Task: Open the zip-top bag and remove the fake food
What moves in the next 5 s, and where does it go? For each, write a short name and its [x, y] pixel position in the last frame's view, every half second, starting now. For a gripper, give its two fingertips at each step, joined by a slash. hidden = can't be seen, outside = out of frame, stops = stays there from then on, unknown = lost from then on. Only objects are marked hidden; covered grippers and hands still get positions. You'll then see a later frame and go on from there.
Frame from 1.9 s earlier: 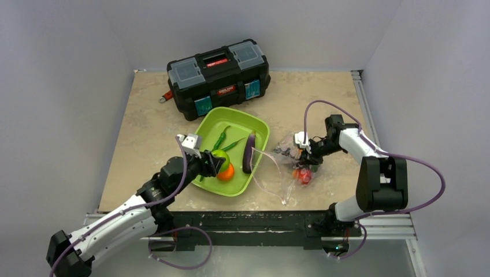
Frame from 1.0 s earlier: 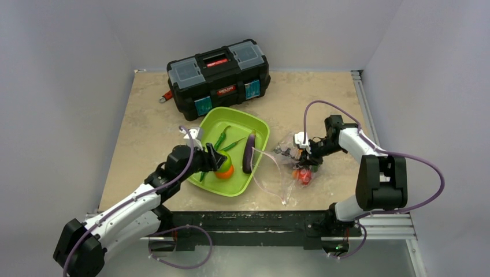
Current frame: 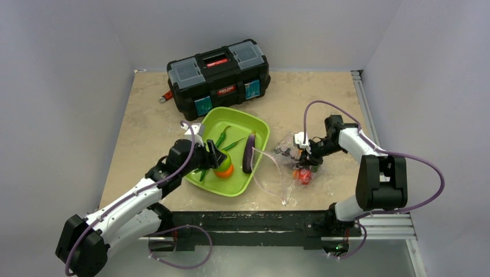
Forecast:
green apple: [221, 161] [223, 163] [229, 166] [231, 175] [234, 182] stops
robot's left gripper: [214, 155]/[225, 156] [213, 155]/[226, 156] [208, 153]/[226, 154] [208, 151]/[226, 153] [209, 151]/[226, 153] [211, 152]/[227, 155] [214, 153]/[229, 157] [216, 154]/[230, 159] [218, 154]/[231, 160] [226, 161]/[236, 166] [234, 170]/[243, 180]

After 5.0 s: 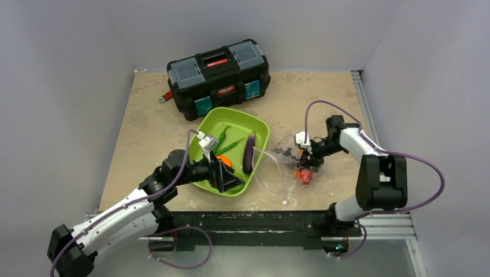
robot's left gripper: [234, 171]/[244, 181] [237, 168]/[245, 181] [242, 176]/[250, 191] [244, 174]/[253, 191] [247, 177]/[257, 193] [249, 173]/[256, 187] [272, 179]/[277, 186] [278, 176]/[281, 182] [273, 181]/[276, 190] stops
robot's right gripper: [300, 165]/[300, 162] [300, 165]/[300, 162] [300, 165]/[300, 161] [301, 166]/[300, 158] [301, 163]/[300, 153] [303, 162]/[302, 152] [294, 155]/[292, 141] [303, 167]/[302, 156] [311, 179]/[307, 165] stops

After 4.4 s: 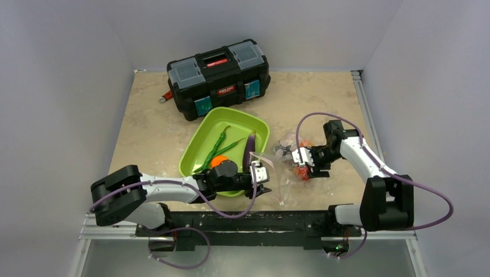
red pepper: [302, 172] [299, 172] [296, 173] [293, 173] [291, 172] [289, 170] [286, 170] [286, 171] [286, 174] stops
robot's left gripper: [269, 178]/[271, 189] [272, 178]/[274, 189] [274, 176]/[277, 188] [276, 170]/[280, 183] [276, 166]/[281, 178] [276, 164]/[281, 174] [277, 169]/[278, 171] [277, 167]/[279, 173] [277, 169]/[278, 177] stops
robot's right gripper: [311, 177]/[307, 163] [311, 177]/[308, 164] [309, 174]/[307, 167] [302, 172]/[301, 171] [298, 170]/[297, 168] [297, 177]/[293, 164] [293, 170]/[292, 168] [292, 170]/[292, 170] [293, 174]/[293, 174] stops

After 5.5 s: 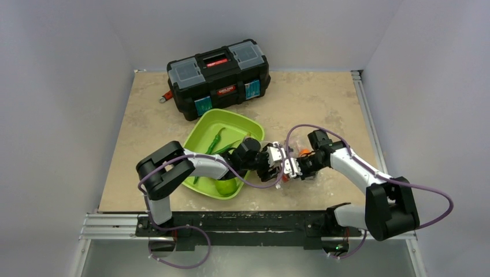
clear zip-top bag: [288, 161] [288, 160] [288, 160] [288, 158] [288, 157] [289, 156] [289, 155] [289, 155] [289, 153] [289, 151] [289, 149]
red pepper: [286, 174] [289, 169] [289, 166] [288, 163] [285, 160] [282, 159] [280, 158] [279, 157] [280, 155] [281, 152] [282, 148]
orange-green mango: [307, 159] [309, 154] [309, 151] [308, 149] [307, 148] [305, 146] [305, 146] [305, 147] [307, 145] [310, 144] [312, 145]
robot's left gripper: [277, 164]/[280, 177] [274, 157]/[279, 170] [281, 174]/[281, 189] [279, 166]/[281, 181] [278, 166]/[281, 181] [278, 166]/[282, 181] [274, 162]/[279, 175] [271, 161]/[276, 171] [274, 155]/[279, 166] [275, 153]/[279, 162] [277, 150]/[281, 158]
robot's right gripper: [292, 175]/[292, 174] [293, 172]/[293, 170] [296, 169]/[295, 157] [294, 166]/[293, 157] [289, 174]/[288, 157] [284, 167]/[284, 157] [286, 168]/[286, 158] [287, 162]/[286, 162] [290, 158]/[289, 148] [289, 159]/[288, 157] [287, 162]/[286, 151]

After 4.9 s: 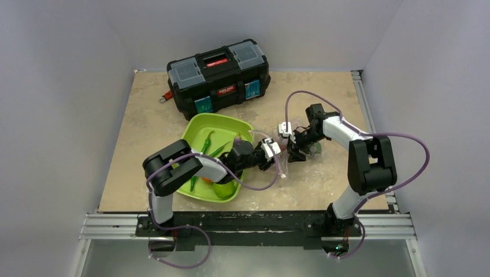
clear zip-top bag: [289, 149] [290, 149] [290, 149] [290, 150] [290, 151] [290, 152] [290, 158] [290, 162] [291, 163] stops
red pepper: [282, 148] [282, 147] [283, 146] [283, 145] hidden hidden hidden [278, 154] [273, 156] [269, 158] [267, 159]
dark grape bunch: hidden hidden [301, 158] [301, 158] [302, 157] [304, 157] [301, 162] [298, 166] [299, 170] stops
orange-green mango: [312, 145] [313, 147] [314, 150] [315, 152] [314, 149] [314, 148] [313, 157] [312, 163] [312, 164] [313, 165] [316, 163]
robot's left gripper: [276, 150]/[280, 159] [279, 146]/[284, 156] [280, 147]/[281, 148] [276, 157]/[278, 164] [273, 153]/[278, 166] [273, 150]/[279, 164] [269, 150]/[277, 167] [271, 149]/[279, 166] [271, 149]/[279, 165] [273, 152]/[277, 162] [272, 150]/[276, 160]
robot's right gripper: [288, 161]/[287, 150] [285, 162]/[284, 158] [285, 161]/[284, 159] [294, 157]/[293, 144] [286, 149]/[285, 142] [288, 156]/[284, 146] [284, 165]/[280, 157] [285, 151]/[281, 142] [279, 160]/[278, 156] [281, 162]/[280, 158] [290, 156]/[289, 151]

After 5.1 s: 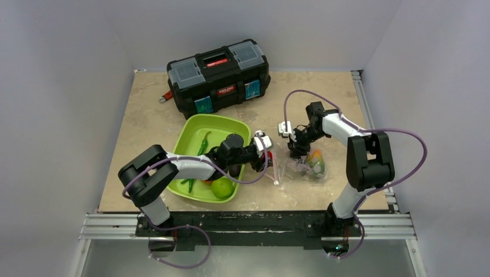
red pepper: [267, 159] [267, 158] [254, 159] [235, 160] [216, 152] [212, 150] stops
dark grape bunch: [302, 168] [303, 166] [304, 166] [304, 166] [304, 166] [303, 165] [301, 160] [299, 155] stops
robot's left gripper: [272, 151]/[276, 162] [269, 151]/[273, 161] [253, 150]/[259, 160] [228, 149]/[237, 157] [209, 147]/[219, 152] [199, 147]/[220, 153] [201, 145]/[222, 151] [213, 151]/[231, 159] [215, 155]/[232, 163] [225, 165]/[240, 176] [240, 168]/[250, 181]
robot's right gripper: [290, 156]/[289, 151] [290, 156]/[289, 151] [290, 156]/[289, 150] [290, 156]/[290, 149] [290, 157]/[290, 149] [291, 154]/[290, 146] [294, 150]/[294, 141] [300, 149]/[301, 140] [301, 152]/[302, 142] [301, 151]/[303, 141] [307, 154]/[309, 144]

